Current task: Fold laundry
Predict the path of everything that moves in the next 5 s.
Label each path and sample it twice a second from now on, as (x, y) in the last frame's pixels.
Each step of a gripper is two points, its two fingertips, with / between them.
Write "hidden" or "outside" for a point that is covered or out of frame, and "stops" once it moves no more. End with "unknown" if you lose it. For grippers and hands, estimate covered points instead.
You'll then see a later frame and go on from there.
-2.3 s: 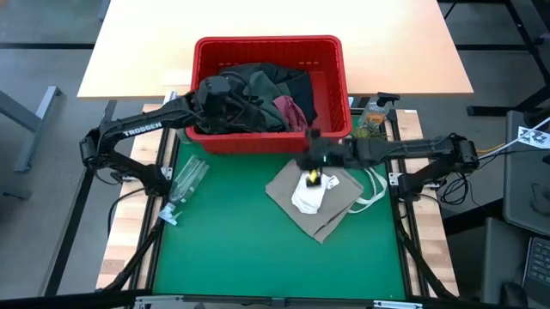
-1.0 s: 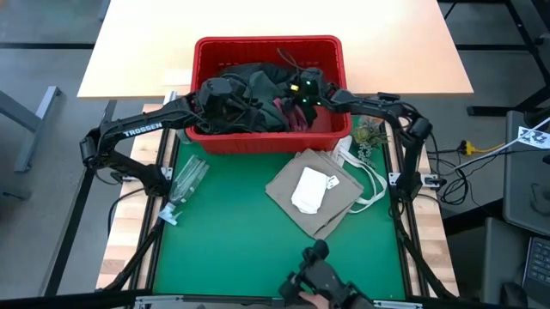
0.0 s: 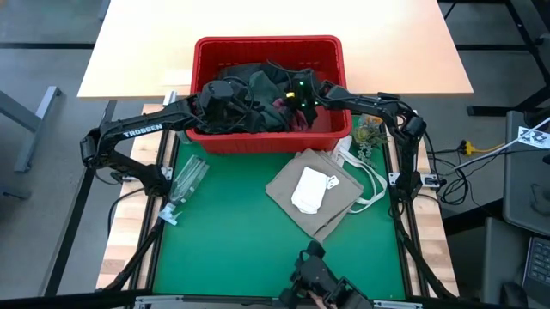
maroon cloth garment: (290, 116) (290, 107) (292, 99) (293, 96) (295, 101) (297, 103) (299, 106) (301, 109) (300, 130) (299, 185) (298, 241)
left gripper: (260, 114)/(259, 123) (260, 114)/(259, 123) (262, 116)/(260, 127) (267, 118)/(267, 129) (274, 120)/(276, 129) (275, 123)/(277, 129) (278, 126)/(279, 130) (280, 128)/(280, 132) (277, 156)/(276, 159) (268, 201)/(267, 203) (263, 251)/(262, 253)
right gripper: (281, 105)/(283, 107) (280, 87)/(282, 89) (284, 74)/(285, 77) (288, 68)/(289, 71) (293, 71)/(294, 73) (296, 74)/(296, 76) (298, 75)/(299, 78) (300, 77)/(301, 79) (312, 95)/(313, 98) (322, 151)/(322, 154) (321, 213)/(323, 215)

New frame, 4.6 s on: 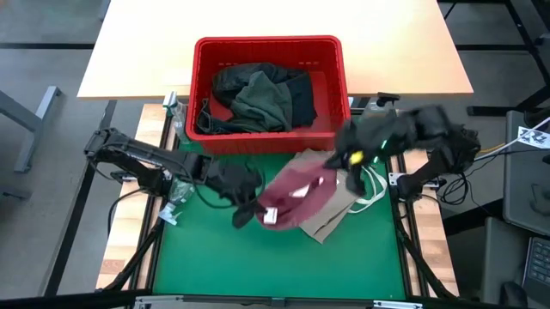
maroon cloth garment: (298, 197) (298, 251) (299, 250) (300, 249) (301, 248) (301, 249) (301, 247) (302, 246) (302, 245) (302, 244) (300, 250)
left gripper: (266, 209)/(265, 212) (263, 261)/(261, 264) (265, 260)/(264, 262) (268, 258)/(266, 261) (270, 257)/(268, 260) (270, 257)/(268, 260) (270, 257)/(268, 260) (270, 257)/(268, 259) (270, 257)/(268, 259) (270, 256)/(268, 259) (267, 261)/(266, 264)
right gripper: (323, 164)/(324, 167) (321, 225)/(322, 227) (321, 227)/(325, 233) (322, 229)/(328, 238) (321, 233)/(330, 244) (317, 245)/(330, 253) (320, 242)/(331, 250) (324, 236)/(332, 243) (326, 233)/(331, 238) stops

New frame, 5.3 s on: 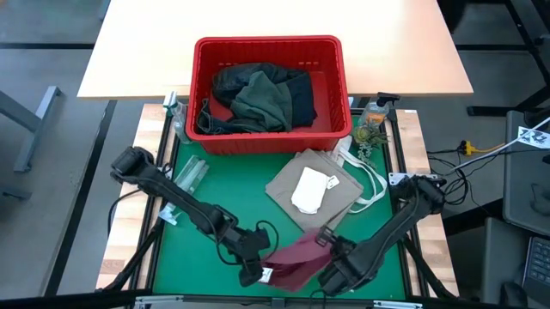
maroon cloth garment: (298, 260) (304, 235) (309, 210) (311, 189) (302, 192) (296, 203) (293, 209) stops
left gripper: (264, 269)/(262, 271) (270, 231)/(269, 233) (276, 193)/(275, 196) (280, 180)/(279, 182) (269, 197)/(268, 199) (263, 205)/(262, 208) (258, 209)/(253, 214) (264, 204)/(258, 215) stops
right gripper: (328, 242)/(331, 245) (338, 224)/(339, 227) (348, 206)/(348, 209) (345, 190)/(346, 193) (331, 198)/(332, 202) (323, 225)/(325, 227) (315, 232)/(317, 234) (313, 232)/(316, 237) (313, 231)/(317, 238) stops

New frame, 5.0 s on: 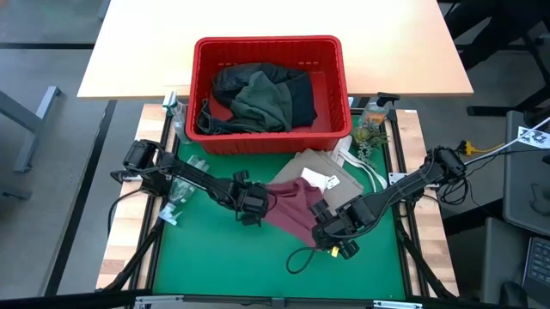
right gripper: (315, 231)/(320, 240) (307, 214)/(311, 223) (299, 197)/(302, 207) (295, 187)/(297, 196) (294, 188)/(296, 194) (293, 188)/(294, 193) (294, 186)/(295, 189) (296, 181)/(297, 184) (297, 179)/(298, 182) (297, 179)/(299, 185) (298, 178)/(300, 187)

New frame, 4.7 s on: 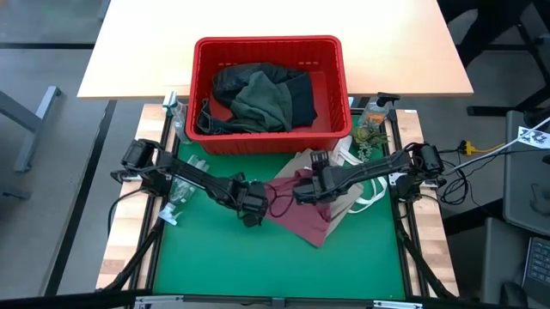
left gripper: (260, 202)/(258, 209) (270, 195)/(267, 203) (279, 189)/(277, 197) (287, 181)/(284, 188) (286, 171)/(284, 176) (286, 174)/(284, 180) (292, 180)/(289, 187) (290, 173)/(287, 180) (279, 183)/(276, 191) (271, 196)/(267, 205) (270, 198)/(266, 208)
right gripper: (297, 179)/(299, 187) (298, 177)/(300, 187) (299, 175)/(302, 186) (301, 174)/(304, 185) (306, 173)/(308, 185) (306, 173)/(308, 185) (307, 173)/(309, 184) (310, 171)/(314, 183) (319, 168)/(325, 178) (314, 170)/(322, 177) (313, 171)/(320, 177)

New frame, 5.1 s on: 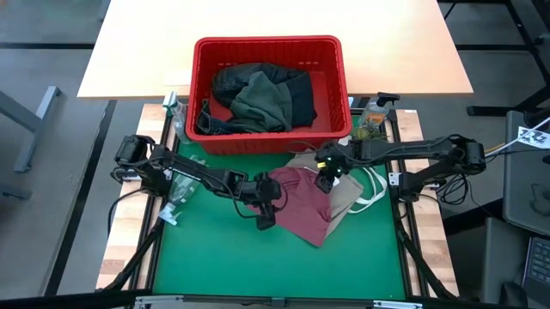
maroon cloth garment: (294, 203) (294, 203) (294, 207) (294, 210) (295, 214) stops
left gripper: (270, 198)/(266, 208) (270, 198)/(266, 208) (274, 198)/(269, 207) (277, 198)/(273, 207) (281, 198)/(277, 207) (278, 201)/(274, 209) (275, 203)/(271, 211) (272, 205)/(268, 214) (281, 212)/(276, 221) (283, 214)/(278, 222) (278, 206)/(273, 215)
right gripper: (313, 172)/(320, 177) (314, 173)/(315, 176) (309, 183)/(311, 186) (305, 193)/(307, 195) (301, 203)/(302, 205) (299, 208)/(301, 211) (298, 213)/(300, 216) (297, 219)/(298, 221) (297, 217)/(300, 222) (300, 214)/(304, 223) (301, 213)/(305, 223)

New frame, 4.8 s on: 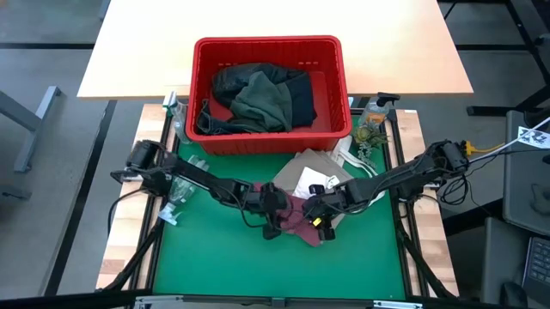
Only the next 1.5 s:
left gripper: (281, 209)/(276, 218) (273, 202)/(268, 210) (266, 194)/(261, 202) (261, 189)/(256, 197)

